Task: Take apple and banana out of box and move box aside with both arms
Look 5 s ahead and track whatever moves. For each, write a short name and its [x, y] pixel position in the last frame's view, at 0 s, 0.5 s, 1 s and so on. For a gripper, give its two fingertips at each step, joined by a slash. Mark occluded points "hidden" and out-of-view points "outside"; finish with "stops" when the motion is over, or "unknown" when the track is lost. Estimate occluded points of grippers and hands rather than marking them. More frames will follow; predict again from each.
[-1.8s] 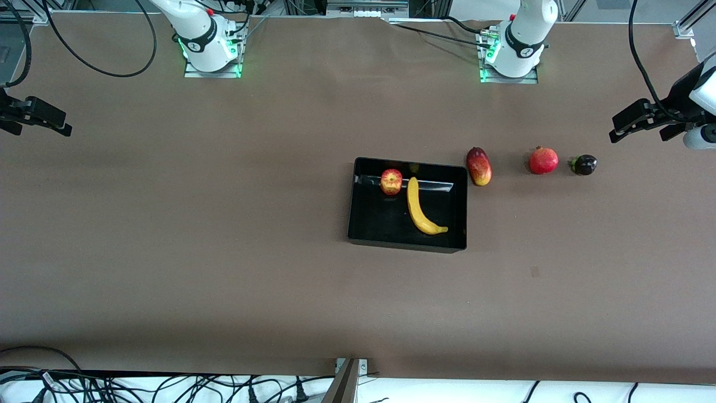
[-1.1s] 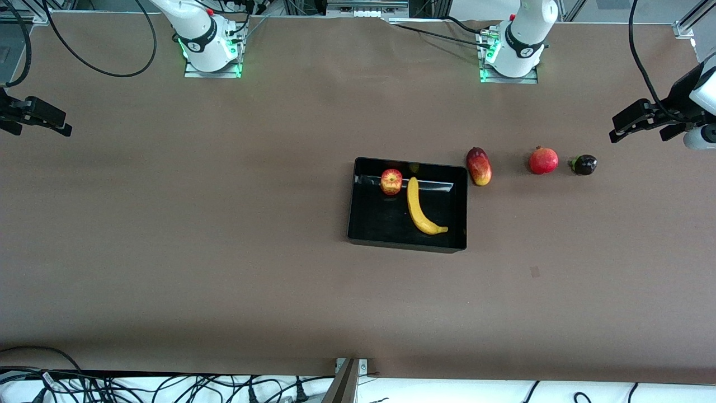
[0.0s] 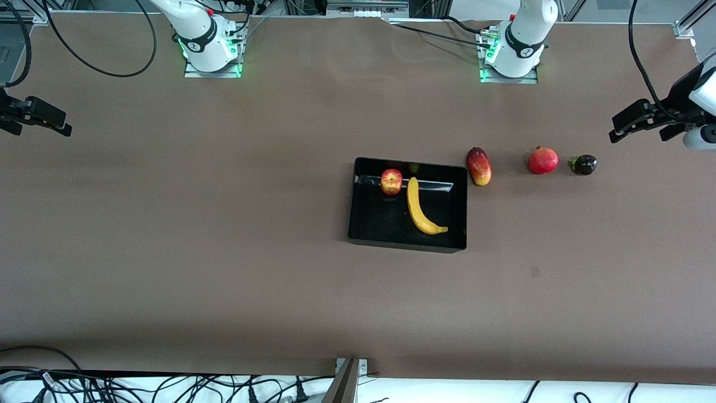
robot's left gripper: [612, 139]/[659, 137] [612, 139]/[659, 137] [610, 142]/[656, 139] [536, 174]/[577, 166] [478, 199]/[513, 187] [422, 218]/[452, 203] [392, 207]/[420, 196] [382, 190]/[410, 183] [379, 187]/[407, 180] [382, 187]/[402, 181] [390, 195]/[411, 189]

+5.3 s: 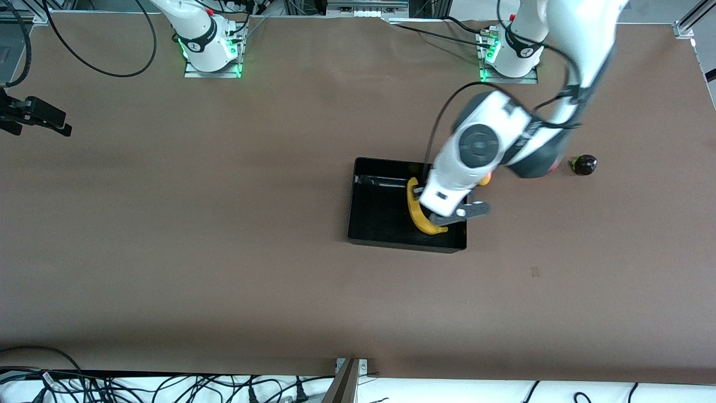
red-yellow apple: hidden [521, 206] [544, 225] [539, 239] stops
robot's left gripper: [422, 197]/[446, 191] [506, 208]/[530, 206] [533, 227]/[556, 226] [528, 243]/[550, 242] [527, 244]/[549, 243] [528, 240]/[559, 237] [454, 222]/[486, 212] [411, 213]/[440, 205] [406, 213]/[433, 206] [413, 212]/[425, 209] [420, 208]/[431, 205]

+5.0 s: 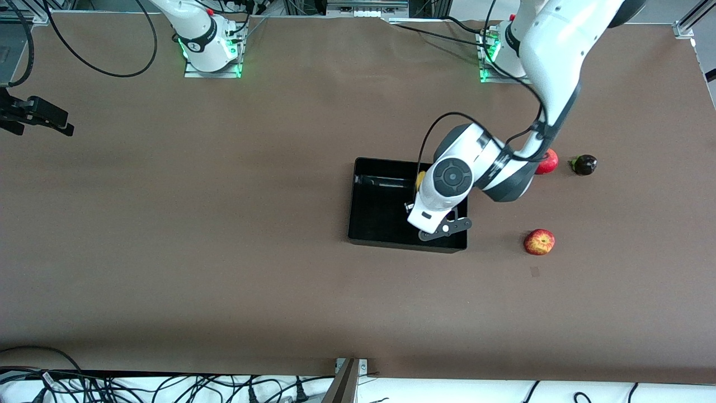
yellow banana: [430, 205] [481, 188] [587, 198] [629, 233] [604, 251] [581, 250] stops
black rectangular box: [408, 205] [408, 205] [408, 205] [408, 205] [408, 205] [408, 205] [408, 205] [408, 205] [408, 205] [410, 205] [387, 205]
robot's left gripper: [419, 209]/[430, 206] [469, 188]/[482, 186] [572, 196]/[586, 197] [615, 234]/[629, 234] [589, 253]/[601, 253] [566, 248]/[577, 248] [564, 245]/[588, 245] [600, 224]/[636, 223] [616, 184]/[658, 183] [616, 142]/[663, 143] [612, 127]/[659, 129]
robot's right gripper: [24, 130]/[70, 132] [24, 130]/[70, 131] [24, 130]/[70, 131] [26, 131]/[72, 132] [61, 140]/[106, 138] [86, 148]/[129, 143] [186, 179]/[222, 175] [283, 190]/[317, 190] [342, 203]/[371, 205] [355, 206]/[365, 207] [343, 208]/[344, 208]

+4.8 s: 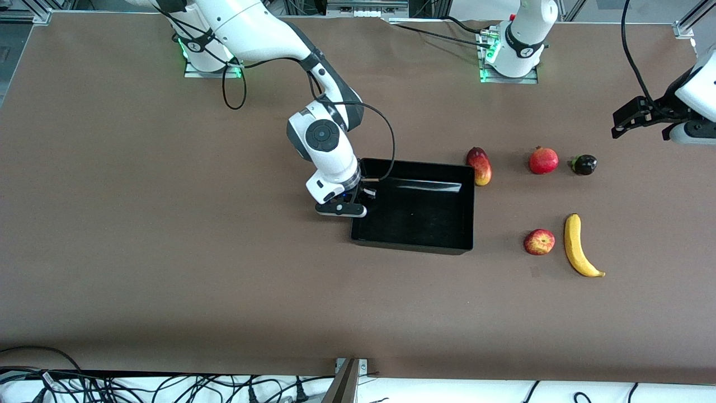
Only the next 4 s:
black rectangular box: [413, 206] [342, 203] [252, 192] [212, 190] stops
robot's left gripper: [614, 135]/[661, 136] [614, 117]/[662, 118] [621, 112]/[671, 112] [620, 112]/[670, 112] [614, 111]/[662, 112] stops
robot's right gripper: [357, 207]/[358, 207] [286, 204]/[287, 204] [186, 195]/[187, 195] [158, 198]/[159, 198] [146, 196]/[160, 195] [119, 185]/[153, 181] [59, 173]/[102, 168] [16, 156]/[64, 152] [30, 145]/[76, 143]

